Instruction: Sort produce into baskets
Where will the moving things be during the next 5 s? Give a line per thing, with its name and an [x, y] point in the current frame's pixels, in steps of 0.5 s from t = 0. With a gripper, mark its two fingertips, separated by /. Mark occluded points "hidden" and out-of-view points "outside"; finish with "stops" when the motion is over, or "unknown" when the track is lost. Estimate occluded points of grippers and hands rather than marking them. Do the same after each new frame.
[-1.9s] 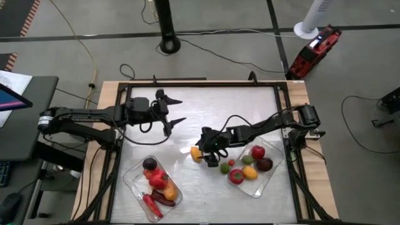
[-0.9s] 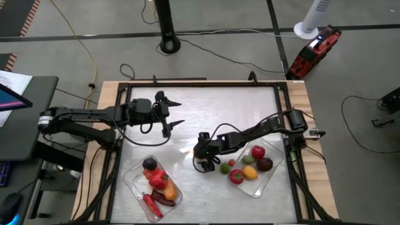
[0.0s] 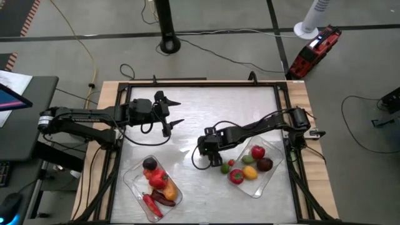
yellow lemon: hidden [229, 151] [241, 155] [245, 159] [243, 165] stops
robot's left gripper: [181, 104]/[184, 119] [181, 104]/[184, 118] [180, 91]/[187, 106] [180, 87]/[186, 102] [179, 86]/[186, 101] [180, 87]/[186, 102] [180, 92]/[186, 106] [179, 98]/[183, 113] [170, 99]/[173, 115] stops
robot's right gripper: [207, 155]/[205, 145] [228, 155]/[226, 144] [246, 164]/[247, 153] [246, 163]/[249, 153] [246, 168]/[252, 153] [233, 156]/[239, 144] [223, 166]/[225, 153] [219, 171]/[223, 158] [222, 171]/[228, 158] [225, 171]/[231, 159] [225, 170]/[229, 160]

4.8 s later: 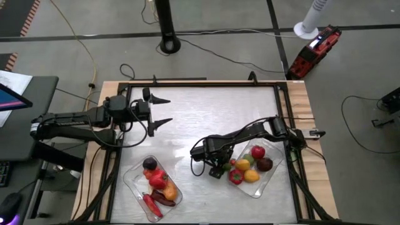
green lime: [226, 166] hidden hidden hidden hidden [258, 167] [256, 166] stops
robot's right gripper: [225, 171]/[230, 160] [225, 168]/[229, 160] [223, 157]/[226, 149] [234, 165]/[237, 156] [250, 173]/[257, 160] [233, 155]/[241, 144] [231, 159]/[237, 148] [232, 164]/[238, 153] stops

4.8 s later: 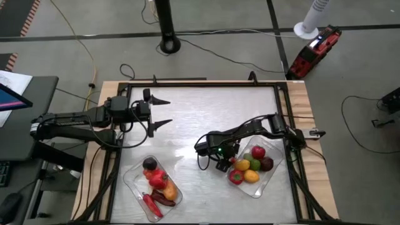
small red strawberry: [233, 160] [233, 156] [233, 153] [234, 152] [238, 160] [246, 183] [248, 190] stops
robot's left gripper: [170, 103]/[172, 119] [170, 103]/[172, 119] [170, 103]/[172, 119] [170, 103]/[172, 119] [170, 104]/[172, 119] [171, 103]/[173, 119] [167, 101]/[169, 118] [158, 99]/[162, 115] [155, 93]/[162, 106] [155, 98]/[161, 109] [157, 103]/[163, 113]
robot's right gripper: [234, 163]/[238, 153] [234, 162]/[238, 154] [237, 159]/[239, 154] [229, 150]/[231, 145] [238, 158]/[240, 153] [251, 165]/[257, 155] [245, 156]/[251, 147] [237, 135]/[241, 125] [228, 125]/[228, 115] [235, 119]/[236, 111] [241, 113]/[243, 107]

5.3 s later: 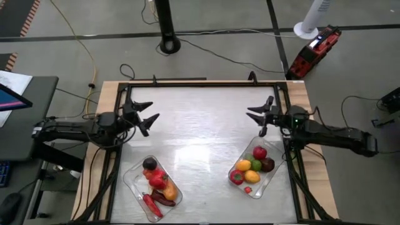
robot's left gripper: [154, 103]/[160, 114] [153, 106]/[159, 118] [160, 116]/[164, 128] [154, 115]/[158, 127] [160, 125]/[161, 138] [159, 124]/[161, 137] [157, 121]/[161, 134] stops
robot's right gripper: [246, 113]/[247, 108] [252, 112]/[254, 107] [254, 114]/[255, 109] [254, 115]/[256, 110] [252, 118]/[253, 113] [252, 119]/[253, 114] [251, 121]/[252, 117] stops

